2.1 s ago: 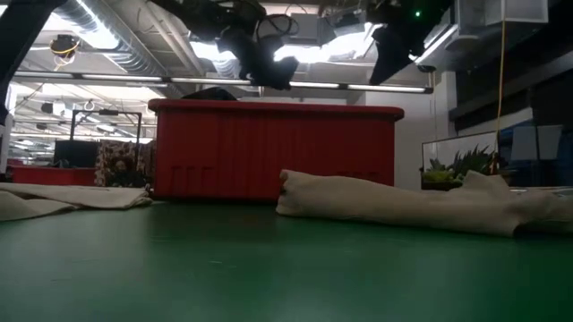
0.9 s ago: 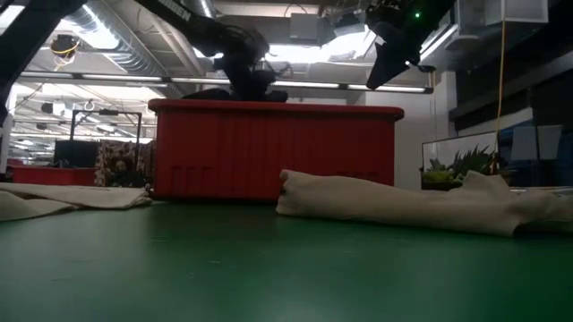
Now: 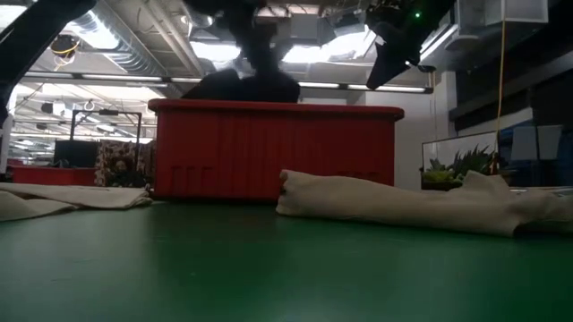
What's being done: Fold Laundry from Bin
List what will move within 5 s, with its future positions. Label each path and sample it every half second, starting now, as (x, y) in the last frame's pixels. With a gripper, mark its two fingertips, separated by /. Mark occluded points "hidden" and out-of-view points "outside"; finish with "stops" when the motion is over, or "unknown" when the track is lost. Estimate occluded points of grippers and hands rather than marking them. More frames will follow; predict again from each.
dark blue denim garment: (247, 114) (251, 82) (253, 68) (256, 62) (254, 60) (246, 55) (243, 51) (241, 48) (240, 46) (240, 46) (244, 41)
left gripper: (266, 79)/(272, 79) (266, 7)/(272, 7) outside outside outside outside outside outside outside outside outside
right gripper: (367, 88)/(372, 89) (341, 59)/(348, 63) (333, 46)/(342, 51) (316, 61)/(326, 68) (306, 70)/(311, 75) (303, 35)/(308, 43) (306, 24)/(317, 36) (309, 13)/(326, 29) (308, 32)/(316, 53) (302, 49)/(308, 70) (316, 32)/(321, 40)

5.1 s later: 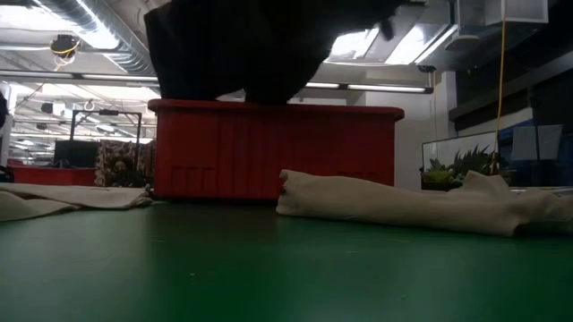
dark blue denim garment: (244, 40) (286, 43) (328, 45) (370, 57) (399, 77) (413, 110) (406, 151) (403, 167) stops
right gripper: (320, 27)/(324, 32) (375, 35)/(380, 40) (430, 43)/(435, 49) (492, 54)/(497, 60) (524, 58)/(529, 63) outside outside outside outside outside outside

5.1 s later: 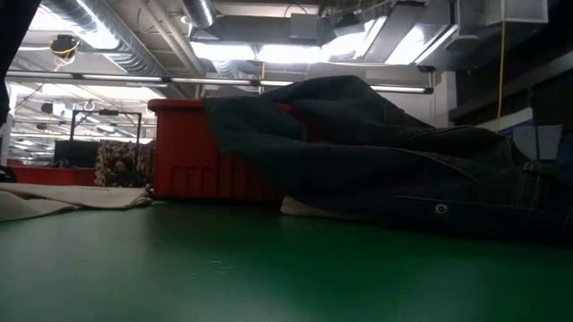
dark blue denim garment: (403, 167) (397, 166) (392, 166) (393, 152) (409, 103) (394, 83) (385, 78) stops
folded beige garment: (428, 206) (425, 205) (421, 205) (418, 205) stops
left gripper: outside outside outside outside outside outside (200, 37)/(206, 23) (198, 81)/(204, 69) (204, 101)/(212, 91) (220, 87)/(235, 76) (227, 75)/(235, 70)
right gripper: outside outside (521, 159)/(528, 165) (506, 118)/(512, 124) (479, 7)/(485, 13) outside outside outside outside outside outside

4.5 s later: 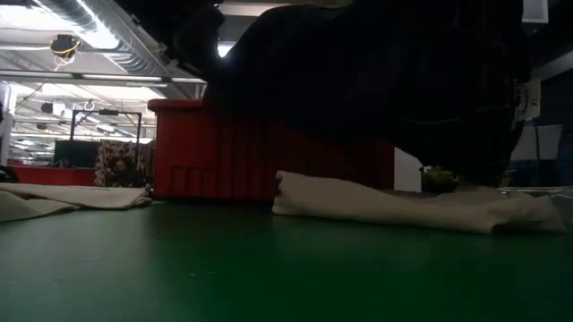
dark blue denim garment: (385, 76) (385, 75) (384, 71) (383, 68) (384, 67) (385, 67) (385, 65) (383, 59) (387, 45) (394, 67) (401, 89)
left gripper: (220, 87)/(235, 76) (227, 75)/(235, 70) (231, 67)/(237, 64) (232, 69)/(238, 65) (233, 79)/(243, 71) (234, 92)/(251, 77) (238, 88)/(244, 83) outside outside outside outside

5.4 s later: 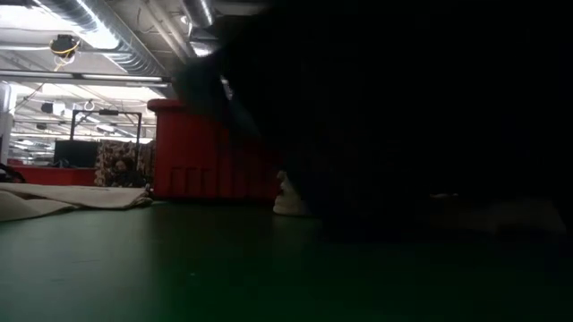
dark blue denim garment: (407, 107) (393, 134) (379, 162) (367, 183) (367, 183) (367, 183) (367, 183) (362, 181) (352, 174) (342, 164) (341, 157)
left gripper: outside outside outside (213, 31)/(266, 18) (196, 72)/(232, 65) (180, 114)/(198, 112) (193, 116)/(206, 111) (206, 100)/(215, 95) (204, 63)/(212, 59) (193, 19)/(201, 16) outside

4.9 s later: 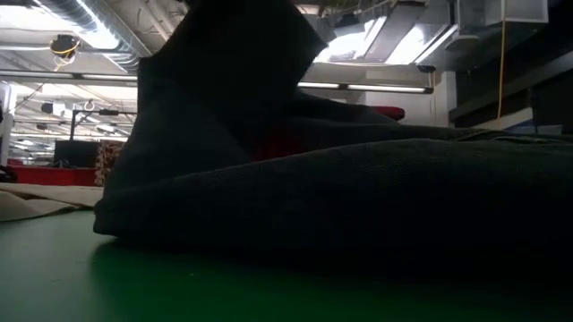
dark blue denim garment: (340, 157) (344, 158) (346, 158) (347, 158) (347, 157) (348, 157) (351, 151) (358, 147) stops
left gripper: outside (238, 11)/(247, 6) (244, 15)/(252, 9) (245, 12)/(254, 6) (246, 9)/(255, 4) (249, 5)/(258, 1) outside outside outside outside outside
right gripper: outside outside outside (327, 18)/(342, 27) (319, 22)/(333, 31) (317, 20)/(326, 27) outside outside outside outside outside

